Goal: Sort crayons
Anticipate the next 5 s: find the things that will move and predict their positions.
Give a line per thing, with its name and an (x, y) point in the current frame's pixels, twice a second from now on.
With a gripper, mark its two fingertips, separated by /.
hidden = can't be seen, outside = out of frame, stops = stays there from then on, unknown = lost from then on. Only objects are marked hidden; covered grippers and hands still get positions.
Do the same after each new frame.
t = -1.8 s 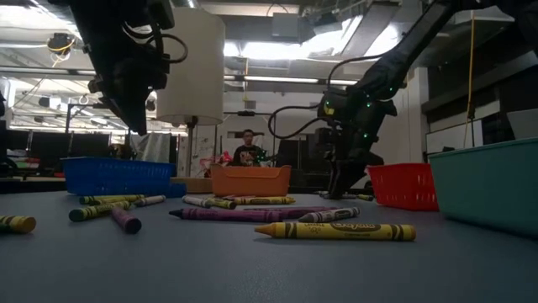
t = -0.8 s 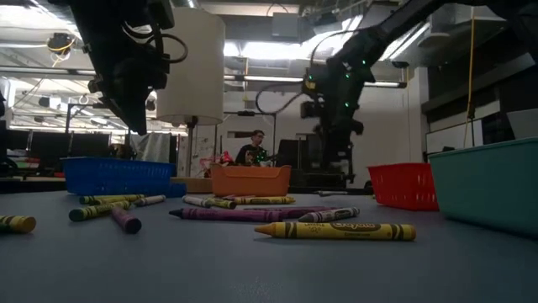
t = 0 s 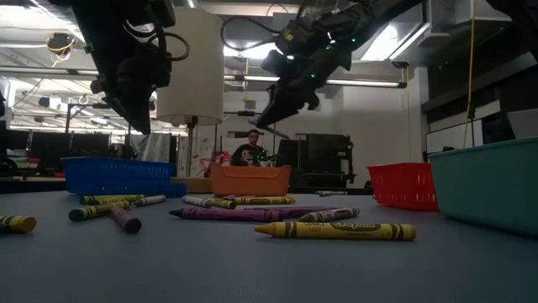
green crayon: (112, 199) (112, 199) (112, 199) (112, 199) (112, 199) (112, 199) (112, 199) (112, 199) (113, 199) (114, 199) (130, 177)
robot's left gripper: (144, 132)/(149, 133) (145, 133)/(150, 133) (151, 131)/(157, 130) (155, 121)/(160, 118) (130, 138)/(135, 134) (101, 182)/(106, 183) (98, 182)/(105, 184) (92, 194)/(101, 195) (90, 205)/(98, 206) (91, 206)/(93, 206) (92, 203)/(93, 203)
robot's right gripper: (258, 126)/(257, 126) (254, 126)/(253, 126) (254, 126)/(253, 126) (255, 128)/(253, 126) (256, 129)/(254, 126) (256, 129)/(254, 126) (256, 129)/(254, 127) (256, 129)/(254, 127) (256, 129)/(254, 127) (288, 127)/(285, 125) (331, 122)/(328, 121)

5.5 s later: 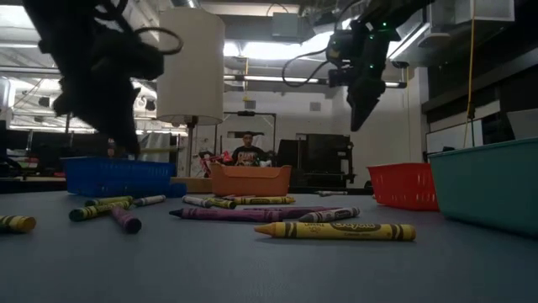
green crayon: (150, 151) (134, 149) (119, 146) (119, 148) (120, 149) (120, 150) stops
gray crayon: (324, 194) (324, 194) (324, 194) (324, 194) (324, 194) (324, 194) (324, 194) (324, 194) (323, 194) (323, 194) (316, 174)
robot's left gripper: (135, 153)/(135, 153) (131, 136)/(132, 136) (112, 148)/(112, 148) (112, 147)/(116, 148) (113, 147)/(117, 148) (113, 147)/(117, 148) (114, 147)/(118, 148) stops
robot's right gripper: (355, 130)/(353, 131) (356, 131)/(355, 131) (354, 128)/(353, 130) (333, 123)/(332, 124) (324, 139)/(321, 138) (323, 176)/(318, 174) (326, 191)/(321, 188) (326, 198)/(320, 195) (325, 198)/(324, 198) (327, 197)/(326, 196) (317, 173)/(316, 172)

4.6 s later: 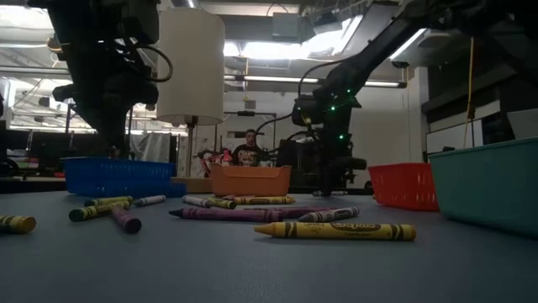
gray crayon: (324, 194) (314, 169) (305, 155) (292, 146) (256, 141) (256, 145) hidden hidden hidden hidden hidden
robot's left gripper: (117, 146)/(121, 147) (117, 146)/(122, 147) (119, 146)/(123, 147) (122, 146)/(126, 147) (127, 146)/(132, 146) (130, 148)/(134, 147) (139, 114)/(140, 108) (87, 123)/(81, 112) (51, 173)/(42, 165) (38, 183)/(26, 174) (23, 188)/outside
robot's right gripper: (327, 194)/(326, 194) (315, 169)/(314, 168) (307, 157)/(306, 155) (295, 148)/(294, 146) (258, 144)/(256, 142) (259, 145)/(255, 141) (269, 144)/(265, 139) (330, 95)/(324, 96) (378, 72)/(371, 75) (397, 83)/(391, 85) (395, 82)/(389, 84)

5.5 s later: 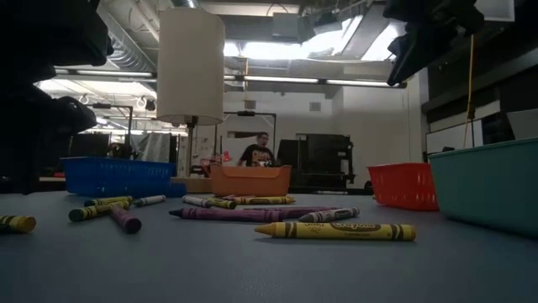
yellow crayon: (7, 224) (7, 224) (7, 224) (7, 224) (7, 224) (7, 224) hidden hidden (90, 186) (240, 112) (346, 49)
robot's left gripper: (19, 195)/outside outside outside outside outside outside outside outside (66, 197)/(65, 197) (242, 112)/(242, 112) (343, 54)/(343, 53)

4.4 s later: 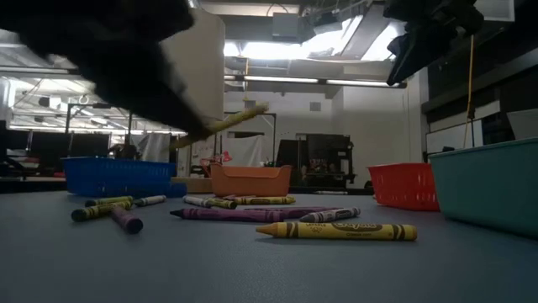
yellow crayon: (219, 126) (324, 54) (437, 29) (485, 76) (514, 105) hidden hidden hidden hidden hidden hidden
robot's left gripper: (210, 131)/(210, 131) (319, 59)/(319, 59) (436, 30)/(437, 28) (501, 31)/(502, 28) (498, 41)/(505, 25) (460, 56)/(461, 45) (393, 59)/(394, 53) (312, 31)/(311, 26) (246, 62)/(246, 57) (229, 98)/(230, 94) (230, 96)/(231, 92)
robot's right gripper: (395, 82)/(389, 84) (395, 81)/(388, 84) (385, 75)/(379, 77) (381, 73)/(376, 75) (381, 73)/(376, 75) (377, 79)/(373, 78) (378, 94)/(376, 92) (365, 129)/(363, 128) (372, 172)/(368, 170) (377, 190)/(372, 189) (381, 200)/(376, 198)

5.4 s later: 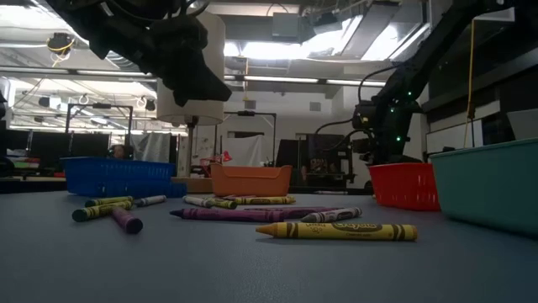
green crayon: (378, 194) (377, 194) (368, 184) (311, 145) (239, 106) (191, 99) (157, 103) (154, 113) hidden hidden hidden
robot's left gripper: (230, 96)/(231, 92) (230, 97)/(231, 92) (230, 96)/(231, 92) (216, 57)/(216, 52) (201, 43)/(200, 37) (201, 41)/(199, 35) (201, 41)/(199, 35) (201, 41)/(199, 35) (201, 41)/(199, 35) (199, 37)/(197, 29) (189, 42)/(187, 32)
robot's right gripper: (382, 200)/(377, 198) (380, 200)/(379, 199) (366, 184)/(365, 184) (307, 146)/(307, 145) (229, 96)/(229, 95) (186, 91)/(186, 89) (151, 102)/(152, 100) (148, 110)/(148, 108) (147, 114)/(149, 105) (163, 118)/(168, 108) (215, 105)/(213, 98)

